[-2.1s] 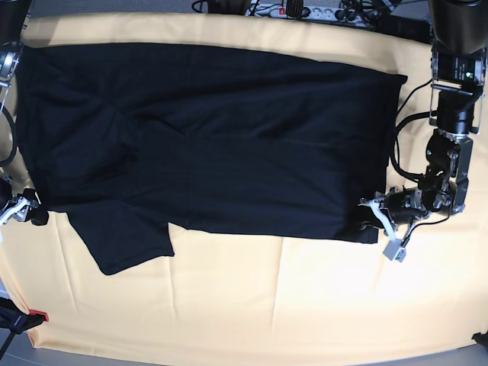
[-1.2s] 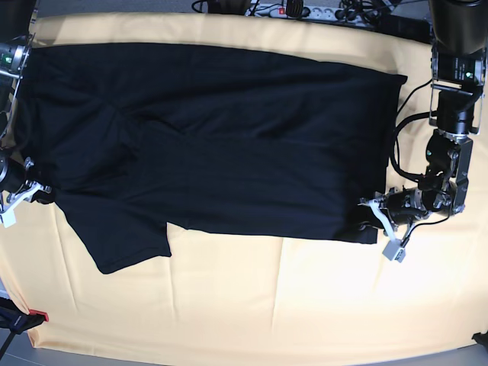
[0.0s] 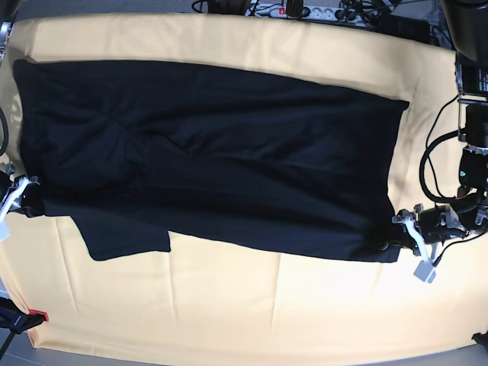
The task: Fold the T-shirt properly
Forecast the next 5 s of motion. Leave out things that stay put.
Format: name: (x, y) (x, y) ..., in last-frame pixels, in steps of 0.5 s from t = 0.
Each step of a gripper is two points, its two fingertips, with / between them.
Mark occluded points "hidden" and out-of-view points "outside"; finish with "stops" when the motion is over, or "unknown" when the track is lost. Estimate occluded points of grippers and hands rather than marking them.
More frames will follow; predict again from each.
dark navy T-shirt: (204, 159) (202, 147) (199, 136) (197, 128) (196, 129) (196, 129) (196, 129) (196, 129) (198, 127) (200, 125) (202, 123)
robot's left gripper: (362, 240)/(361, 240) (362, 214)/(362, 213) (358, 181)/(357, 181) (363, 150)/(363, 150) (369, 150)/(356, 135) stops
robot's right gripper: (45, 216)/(44, 217) (43, 205)/(42, 205) (42, 179)/(40, 179) (33, 175)/(31, 176) (60, 211)/(46, 214) (82, 203)/(63, 203) (101, 204)/(84, 204) (81, 211)/(62, 209) (113, 209)/(97, 211) (113, 215)/(112, 216) (139, 142)/(138, 143)

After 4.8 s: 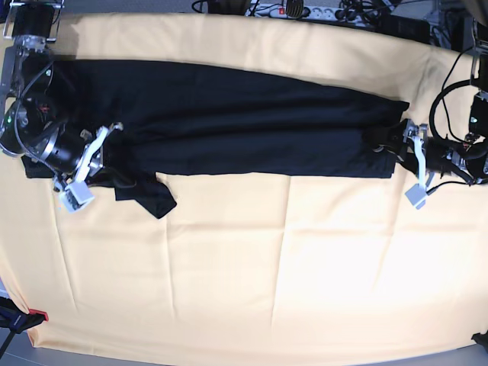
robot's left gripper: (371, 147)/(359, 133) (372, 147)/(359, 132) (373, 147)/(360, 132) (404, 146)/(389, 131) (428, 147)/(413, 131) (423, 148)/(408, 132) (420, 164)/(405, 157) (418, 149)/(406, 152) (385, 143)/(372, 138) (378, 136)/(364, 130) (359, 130)/(346, 116)
robot's right gripper: (135, 185)/(133, 186) (131, 101)/(130, 103) (102, 82)/(101, 83) (87, 82)/(86, 84) (108, 71)/(93, 97) (96, 122)/(96, 123) (92, 118)/(91, 118) (91, 127)/(90, 127) (91, 127)/(90, 127) (90, 128)/(90, 129) (90, 133)/(89, 133)

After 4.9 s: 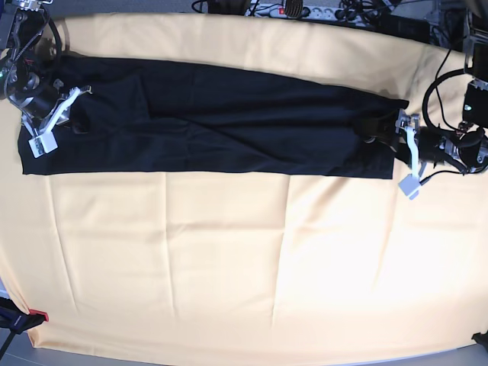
dark navy T-shirt: (203, 120) (222, 130) (237, 137) (234, 133) (231, 130) (217, 127) (210, 127) stops
robot's left gripper: (359, 130)/(346, 116) (357, 122)/(357, 121) (409, 158)/(409, 158) (418, 159)/(417, 158) (375, 162)/(374, 161) (320, 139)/(320, 137) (312, 169)/(299, 141) (305, 141)/(304, 141) (312, 129)/(312, 129) stops
robot's right gripper: (89, 133)/(89, 134) (89, 133)/(89, 133) (89, 139)/(88, 139) (89, 138)/(88, 138) (89, 139)/(88, 139) (88, 140)/(88, 140) (93, 138)/(83, 141) (95, 144)/(84, 148) (64, 142)/(45, 138) (109, 126)/(96, 124) (134, 121)/(133, 121)

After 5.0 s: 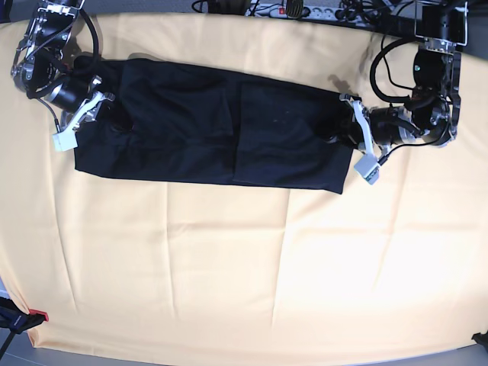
dark navy T-shirt: (207, 127) (153, 132) (161, 137) (185, 143) (202, 140) (212, 138) (211, 137) (209, 138) (217, 139) (224, 136) (225, 135)
robot's left gripper: (310, 132)/(310, 132) (340, 186)/(339, 186) (341, 169)/(340, 169) (340, 167)/(340, 167) (340, 167)/(340, 167) (340, 167)/(340, 167) (339, 168)/(339, 167) (339, 167)/(338, 167) (339, 167)/(338, 167) (339, 167)/(338, 167) (317, 132)/(317, 132)
robot's right gripper: (134, 121)/(133, 121) (74, 144)/(71, 145) (90, 161)/(87, 163) (175, 155)/(172, 157) (272, 149)/(245, 180) (241, 117)/(216, 155) (260, 74)/(234, 110) (239, 78)/(217, 101) (257, 105)/(254, 108) (292, 103)/(273, 128) (266, 173)/(265, 175)

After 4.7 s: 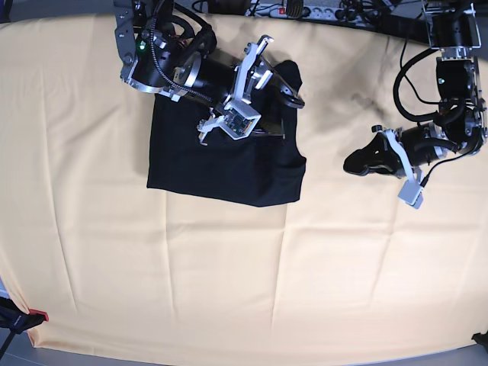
dark navy T-shirt: (225, 135) (225, 135) (226, 135) (223, 139) (226, 154) (226, 162) (224, 157) (219, 149) (214, 140) stops
robot's left gripper: (338, 167)/(338, 166) (278, 94)/(278, 93) (244, 41)/(244, 41) (250, 89)/(250, 89) (257, 171)/(257, 171) (284, 185)/(284, 185) (288, 136)/(288, 136) (233, 80)/(233, 80) (288, 113)/(288, 112) (270, 161)/(270, 161) (286, 198)/(286, 198)
robot's right gripper: (304, 102)/(285, 129) (233, 191)/(232, 192) (185, 206)/(184, 207) (169, 165)/(168, 166) (189, 104)/(188, 105) (166, 123)/(165, 124) (170, 136)/(169, 137) (170, 137)/(169, 138) (170, 130)/(169, 131) (176, 112)/(175, 113) (152, 105)/(151, 106)

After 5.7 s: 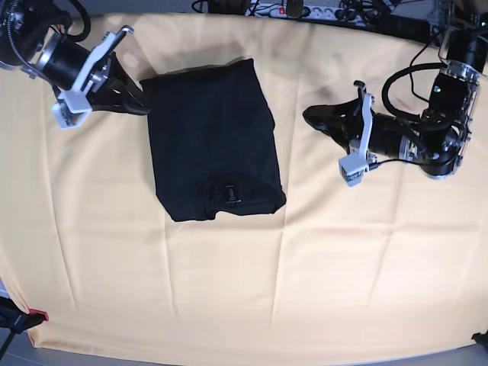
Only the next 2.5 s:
robot's left gripper: (301, 113)/(301, 113) (318, 43)/(318, 42) outside outside outside outside
robot's right gripper: (150, 109)/(149, 111) (74, 62)/(73, 63) outside outside outside outside

